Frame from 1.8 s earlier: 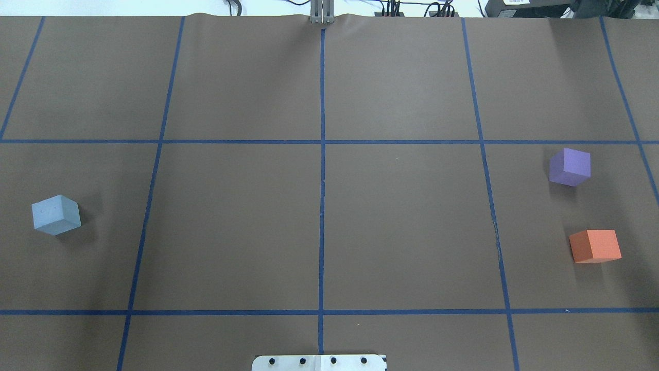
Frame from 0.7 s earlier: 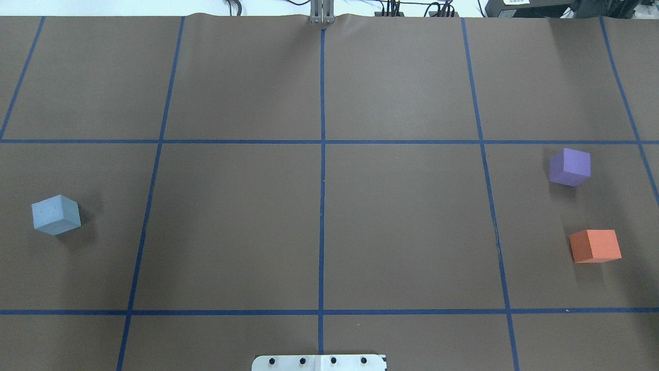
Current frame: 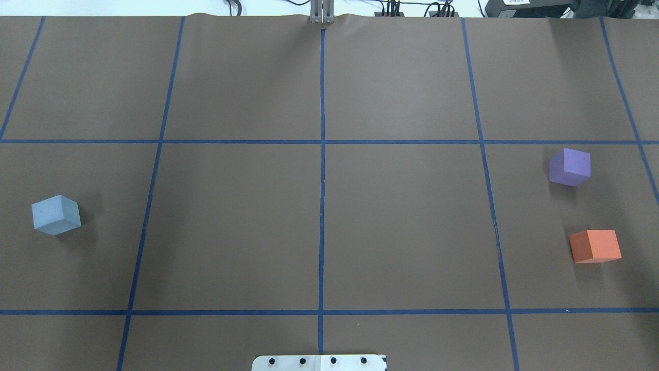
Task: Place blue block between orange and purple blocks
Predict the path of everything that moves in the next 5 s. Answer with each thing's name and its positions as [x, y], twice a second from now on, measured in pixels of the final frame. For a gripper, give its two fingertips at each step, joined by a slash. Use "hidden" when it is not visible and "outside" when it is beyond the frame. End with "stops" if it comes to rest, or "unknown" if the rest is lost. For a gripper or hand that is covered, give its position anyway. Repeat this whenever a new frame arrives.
light blue block: [57, 214] [57, 214] [57, 214] [57, 214] [57, 214] [57, 214] [59, 214] [61, 213] [100, 190] [179, 174] [247, 177]
robot's left gripper: outside outside/[3, 174] [15, 198]/[55, 190] [18, 218]/[60, 209] [22, 221]/[65, 213] [41, 219]/[83, 212] [53, 219]/[90, 215] [55, 216]/[83, 217] [83, 198]/[110, 200] [175, 169]/[203, 172] [274, 185]/[301, 187]

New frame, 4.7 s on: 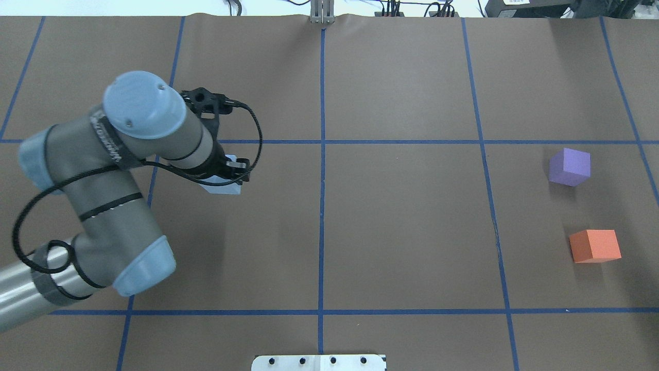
light blue block: [221, 174] [270, 180] [319, 185] stops
robot's left gripper: [223, 179]/[251, 182] [300, 183]/[325, 185] [309, 184]/[342, 184] [281, 129]/[323, 128] [154, 88]/[196, 101] outside/[36, 101] outside outside outside stops
robot's right gripper: outside outside outside outside [612, 104]/[644, 94] [469, 114]/[507, 110] [366, 143]/[409, 138] [308, 161]/[350, 157] [299, 166]/[339, 160] [308, 181]/[346, 175] [308, 191]/[340, 186]

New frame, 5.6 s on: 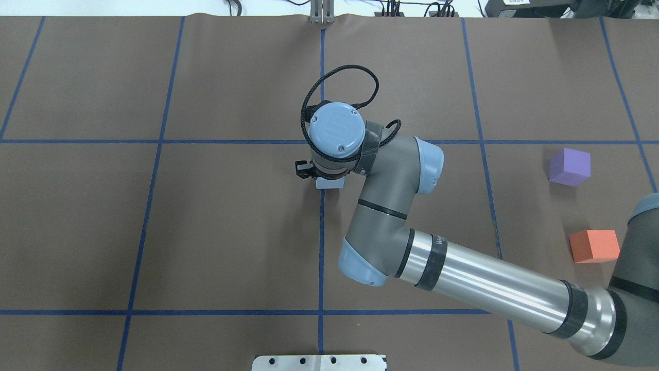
light blue block: [331, 171] [403, 139] [497, 144] [567, 167] [591, 183] [591, 196] [579, 207] stops
robot's right gripper: [317, 177]/[341, 173] [387, 142]/[412, 137] [479, 145]/[506, 141] [554, 170]/[579, 167] [581, 189]/[605, 187] [579, 199]/[602, 197] [570, 206]/[601, 202] [575, 198]/[611, 193] outside outside outside

